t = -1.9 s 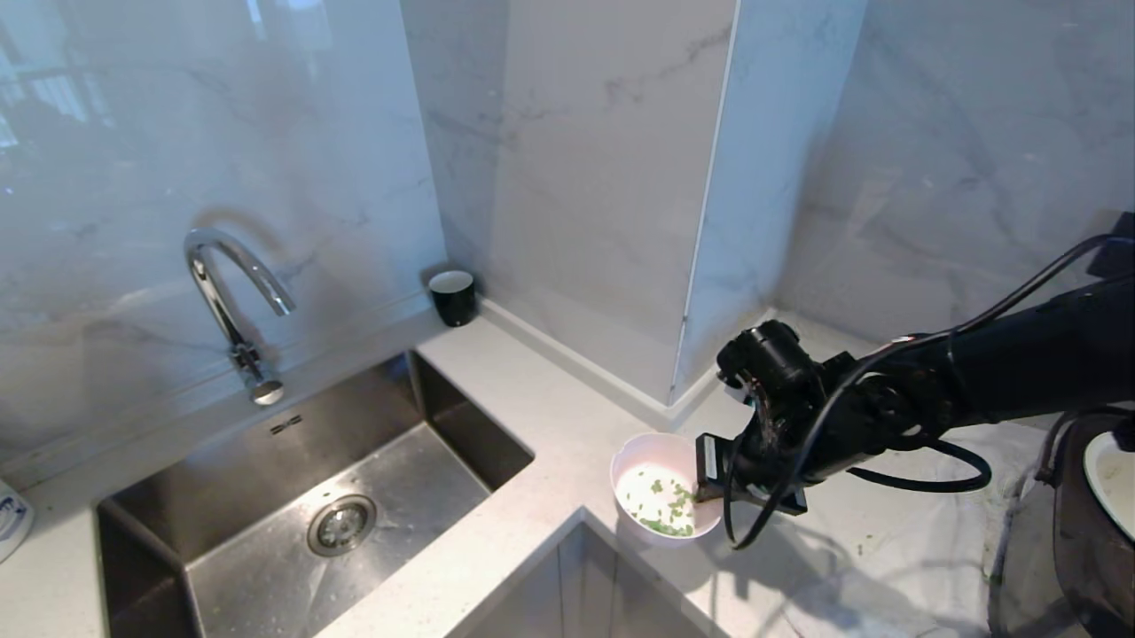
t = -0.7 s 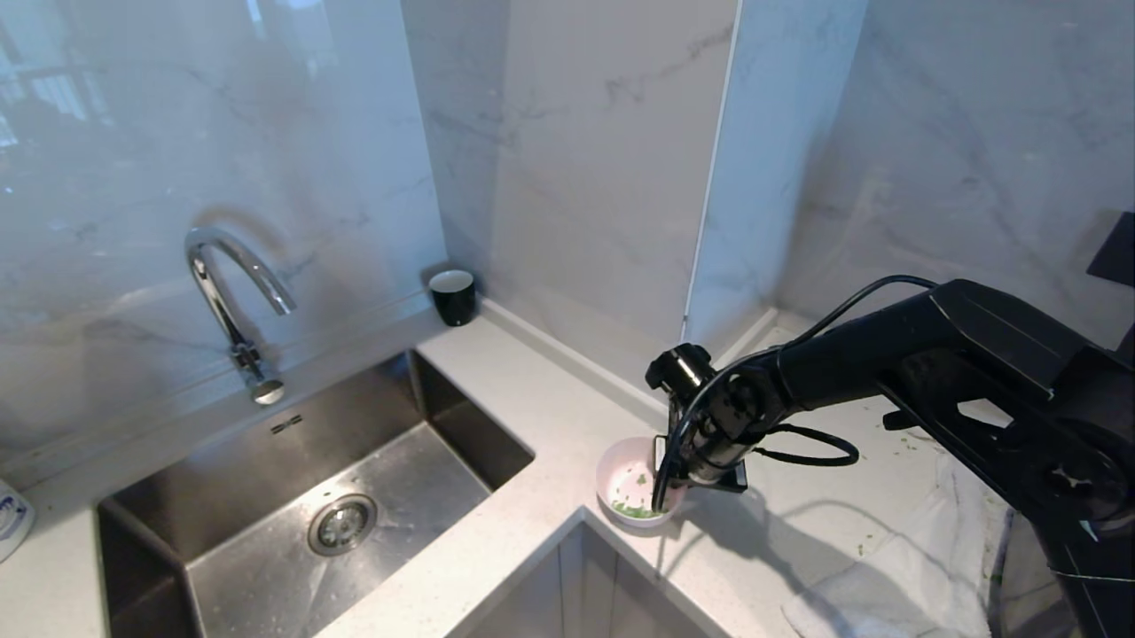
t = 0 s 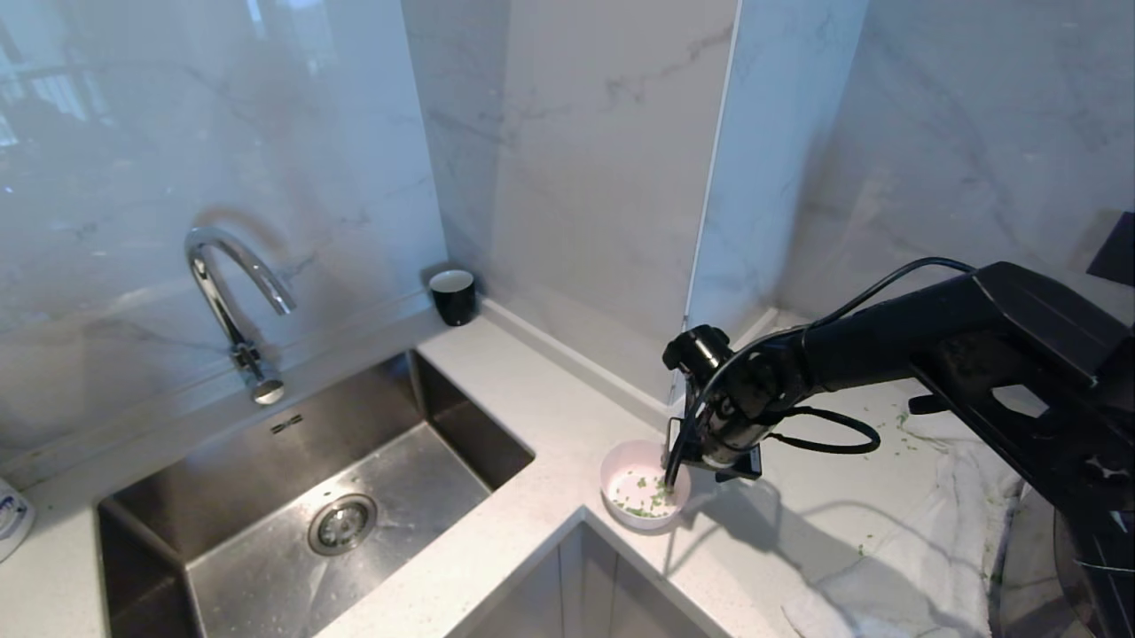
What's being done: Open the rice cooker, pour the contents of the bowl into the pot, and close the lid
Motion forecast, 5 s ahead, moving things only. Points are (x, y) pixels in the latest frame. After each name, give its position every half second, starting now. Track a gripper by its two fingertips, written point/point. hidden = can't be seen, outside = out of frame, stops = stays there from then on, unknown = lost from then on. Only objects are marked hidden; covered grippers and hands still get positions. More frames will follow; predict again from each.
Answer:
robot's right gripper: (666, 466)/(717, 477) (665, 452)/(736, 471) (687, 456)/(731, 467) (753, 464)/(754, 465) (910, 470)/(912, 471) outside outside outside/(921, 331) outside outside outside

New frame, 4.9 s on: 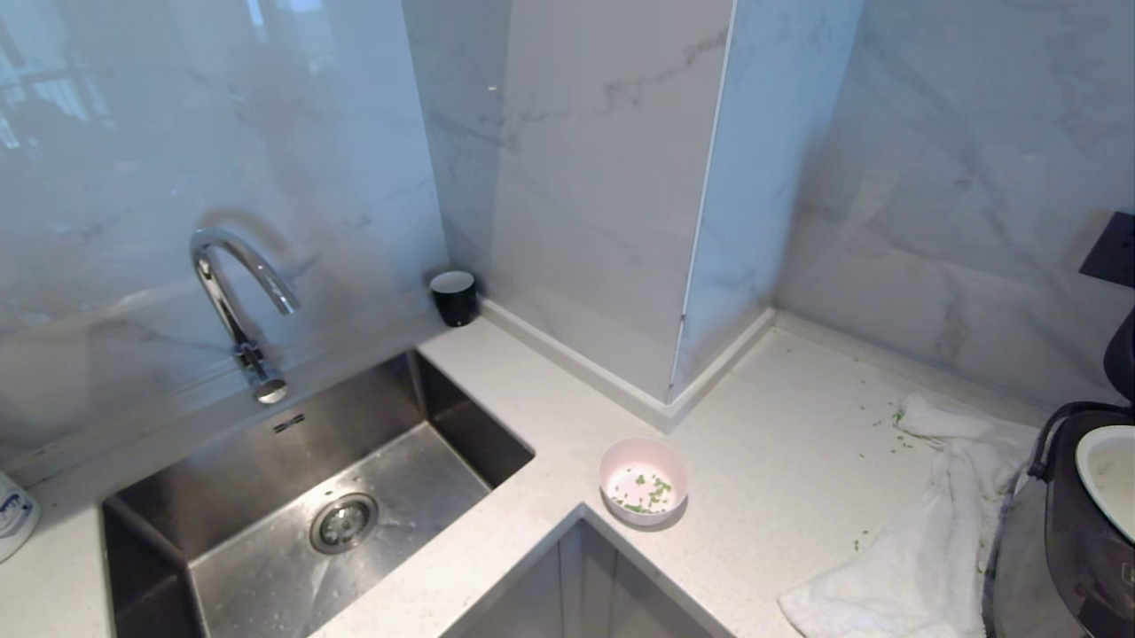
robot's left gripper: outside (35, 544)/(39, 544) (176, 393)/(179, 393) (221, 383)/(224, 382) (242, 356)/(244, 355) (241, 339)/(243, 339) (235, 336)/(237, 335) (242, 330)/(244, 329) stops

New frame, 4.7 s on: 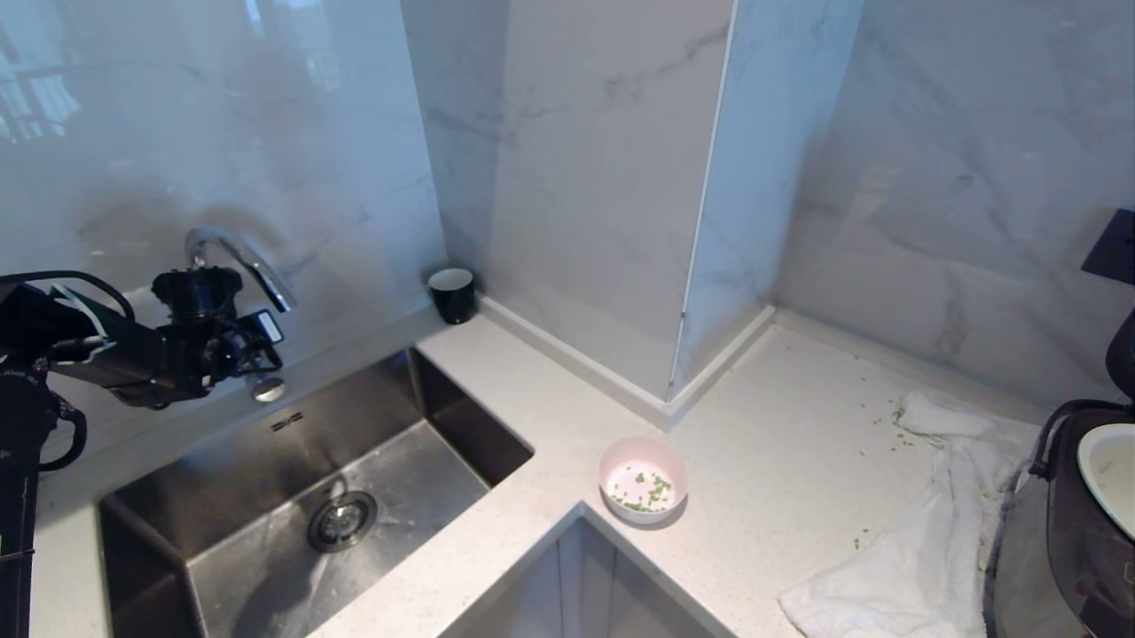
robot's left gripper: (246, 336)/(248, 335) (248, 340)/(250, 339) (248, 342)/(250, 341) (247, 342)/(249, 341) (251, 345)/(253, 344) (252, 343)/(254, 342) (239, 336)/(241, 335) (216, 356)/(218, 356) (204, 386)/(207, 385) (244, 384)/(246, 383) (260, 368)/(262, 367)

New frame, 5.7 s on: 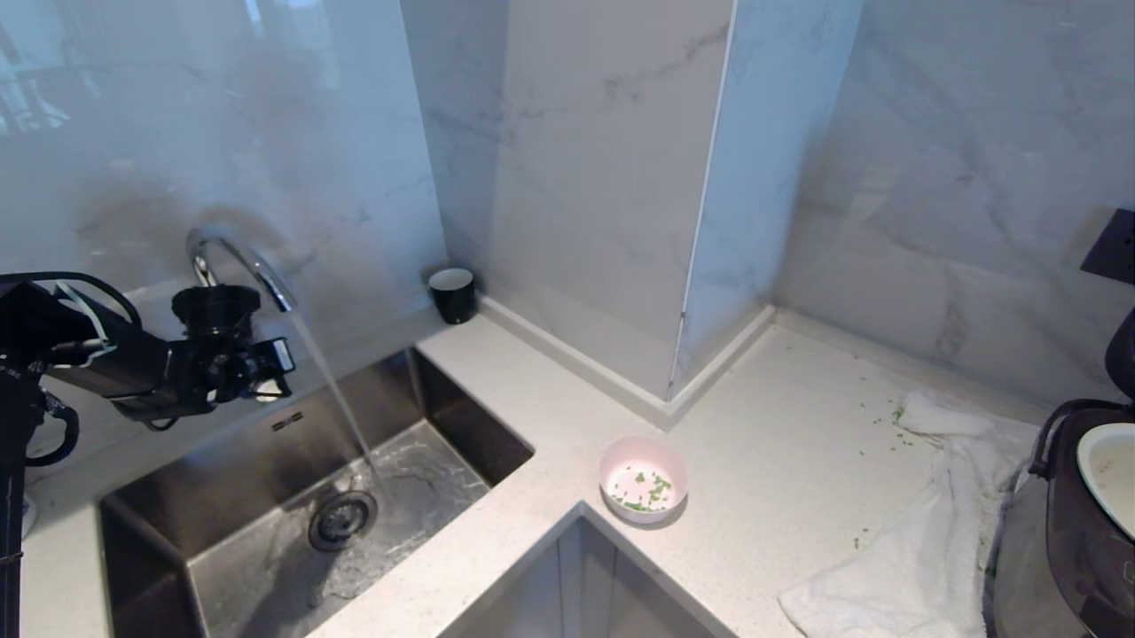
robot's left gripper: (257, 366)/(259, 365) (256, 363)/(258, 362) (253, 363)/(255, 362) (249, 363)/(251, 363) (257, 364)/(259, 363) (243, 355)/(245, 354) (231, 331)/(233, 330) (242, 344)/(244, 343) (242, 348)/(244, 347) (241, 347)/(243, 346) (202, 328)/(204, 327)

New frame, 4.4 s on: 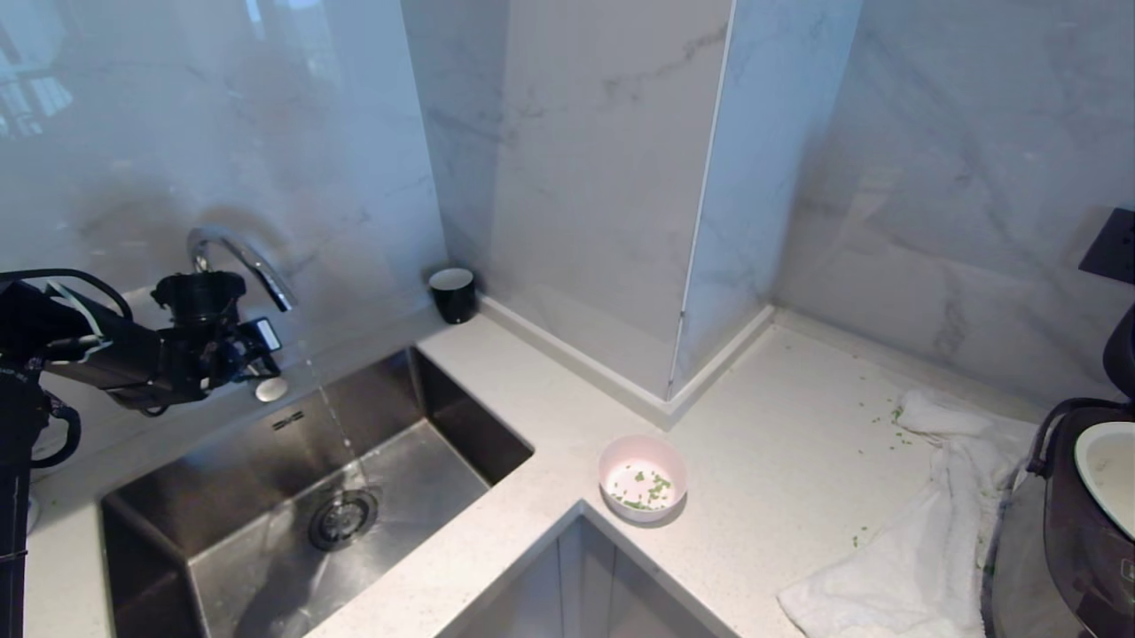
pink bowl: (642, 480) (642, 480) (642, 480) (642, 480) (642, 480) (642, 480) (642, 480) (642, 480) (642, 480) (638, 473) (623, 437)
chrome faucet handle: (270, 385) (270, 385) (270, 385) (270, 385) (270, 385) (270, 385) (270, 385) (270, 385) (270, 385) (270, 379) (283, 356)
robot's left gripper: (242, 347)/(244, 347) (212, 327)/(214, 326) (191, 385)/(193, 384) (188, 464)/(191, 463) (171, 499)/(174, 498) (129, 559)/(132, 560) outside outside stops

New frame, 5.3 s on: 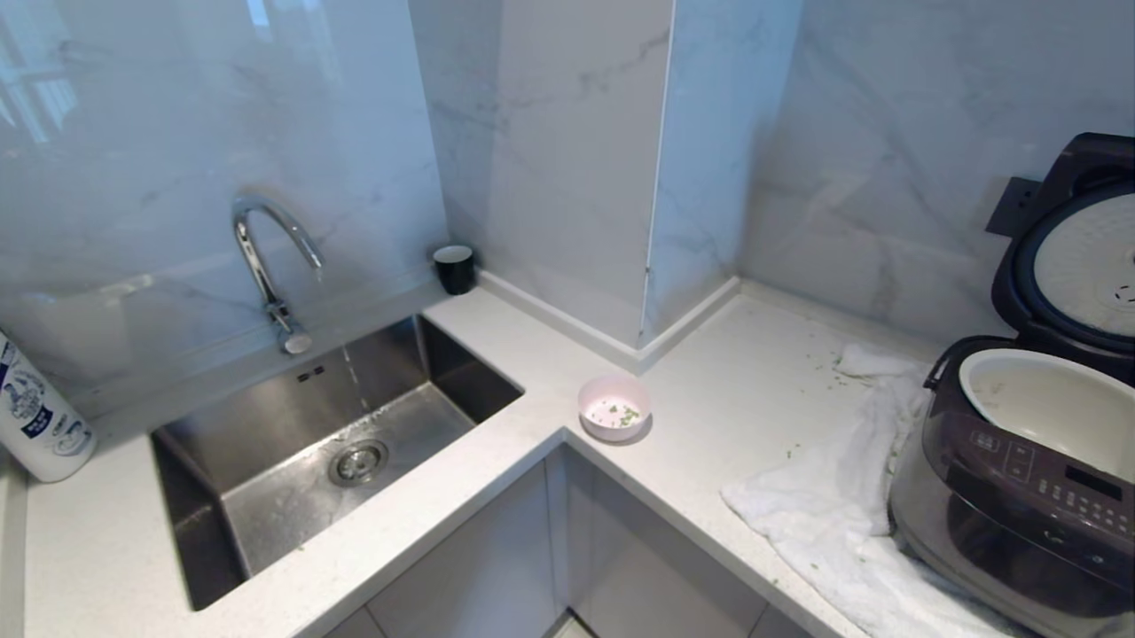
pink bowl: (614, 408) (608, 382) (602, 356) (746, 373) (903, 398) (969, 420) (1009, 432) hidden hidden hidden (1091, 535)
chrome faucet handle: (294, 339) (307, 321) (319, 304) (460, 282) (606, 266) (655, 269) (748, 279) (831, 288) (814, 287) (774, 287) (734, 287)

